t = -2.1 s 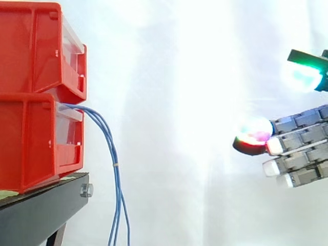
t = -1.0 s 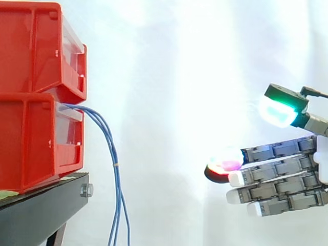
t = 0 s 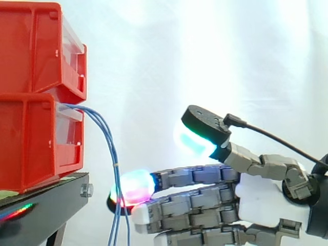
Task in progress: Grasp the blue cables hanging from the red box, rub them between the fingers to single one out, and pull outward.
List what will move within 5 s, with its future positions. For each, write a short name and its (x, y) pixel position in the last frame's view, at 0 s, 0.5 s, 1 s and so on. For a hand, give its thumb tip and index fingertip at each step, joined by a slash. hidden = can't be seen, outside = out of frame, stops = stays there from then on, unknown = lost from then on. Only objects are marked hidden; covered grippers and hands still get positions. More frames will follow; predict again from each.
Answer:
bundle of blue cables: (115, 161) (113, 163) (113, 162) (117, 159) (119, 157) (120, 159) (124, 158) (130, 155) (135, 153) (143, 151) (148, 151)
five-fingered robot hand: (187, 140)/(127, 187) (174, 134)/(105, 186) (175, 172)/(102, 226) (169, 161)/(97, 206) (166, 139)/(91, 191) (169, 160)/(104, 214) (165, 167)/(114, 223) (151, 140)/(109, 198) (141, 112)/(102, 164) (145, 120)/(110, 155) (153, 111)/(119, 158)

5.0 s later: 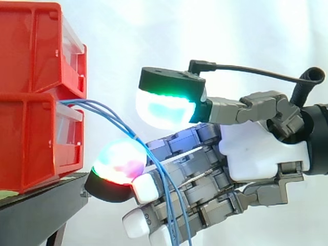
bundle of blue cables: (148, 151) (140, 152) (112, 157) (108, 159) (110, 159) (112, 159) (109, 159) (106, 160) (102, 160) (104, 160) (110, 159)
five-fingered robot hand: (153, 111)/(119, 158) (153, 129)/(124, 169) (149, 123)/(118, 157) (145, 135)/(110, 168) (142, 153)/(102, 185) (139, 172)/(93, 202) (136, 176)/(92, 213) (133, 179)/(91, 223) (134, 166)/(81, 225) (136, 155)/(75, 223) (135, 153)/(76, 222)

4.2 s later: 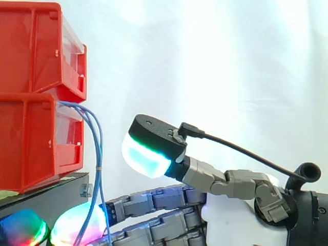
bundle of blue cables: (99, 160) (106, 160) (113, 159) (120, 158) (138, 149) (156, 140) (176, 117) (185, 110) (191, 107) (197, 104) (196, 98)
five-fingered robot hand: (136, 156)/(75, 223) (135, 154)/(76, 222) (135, 152)/(76, 221) (134, 151)/(76, 220) (145, 118)/(91, 190) (156, 85)/(107, 159) (160, 61)/(128, 127) (164, 61)/(137, 116) (168, 67)/(143, 110) (171, 73)/(148, 104) (176, 74)/(153, 96)

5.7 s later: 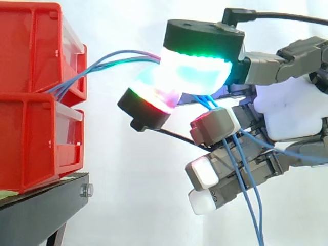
bundle of blue cables: (194, 91) (188, 86) (184, 84) (189, 89) (193, 90) (188, 85) (188, 83) (196, 84) (214, 85) (215, 96) (212, 101)
five-fingered robot hand: (182, 76)/(159, 86) (181, 55)/(159, 88) (176, 51)/(160, 91) (177, 63)/(160, 93) (181, 68)/(158, 87) (184, 42)/(157, 87) (176, 47)/(160, 85) (180, 51)/(165, 86) (187, 51)/(172, 88) (190, 68)/(182, 104) (196, 75)/(184, 107)

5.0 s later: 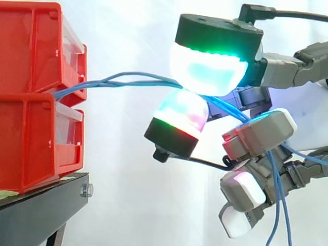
bundle of blue cables: (212, 101) (211, 94) (208, 90) (207, 90) (207, 96) (200, 98) (209, 98) (209, 95) (211, 106) (209, 108) (216, 92)
five-fingered robot hand: (196, 75)/(184, 107) (203, 86)/(181, 94) (209, 92)/(174, 85) (204, 73)/(168, 86) (195, 65)/(170, 94) (195, 75)/(173, 101) (207, 81)/(186, 95) (206, 57)/(176, 101) (201, 62)/(176, 116) (199, 86)/(184, 119) (204, 69)/(190, 101)

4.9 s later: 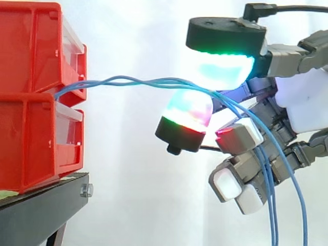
bundle of blue cables: (215, 95) (218, 77) (216, 79) (197, 85) (198, 99) (200, 103) (186, 108) (164, 122) (154, 136) (131, 143) (131, 156)
five-fingered robot hand: (207, 73)/(190, 105) (196, 52)/(191, 86) (202, 54)/(191, 86) (209, 49)/(188, 75) (224, 73)/(200, 97) (229, 77)/(205, 103) (233, 79)/(208, 106) (246, 104)/(223, 127) (271, 142)/(255, 161) (299, 170)/(293, 184) (279, 180)/(270, 196)

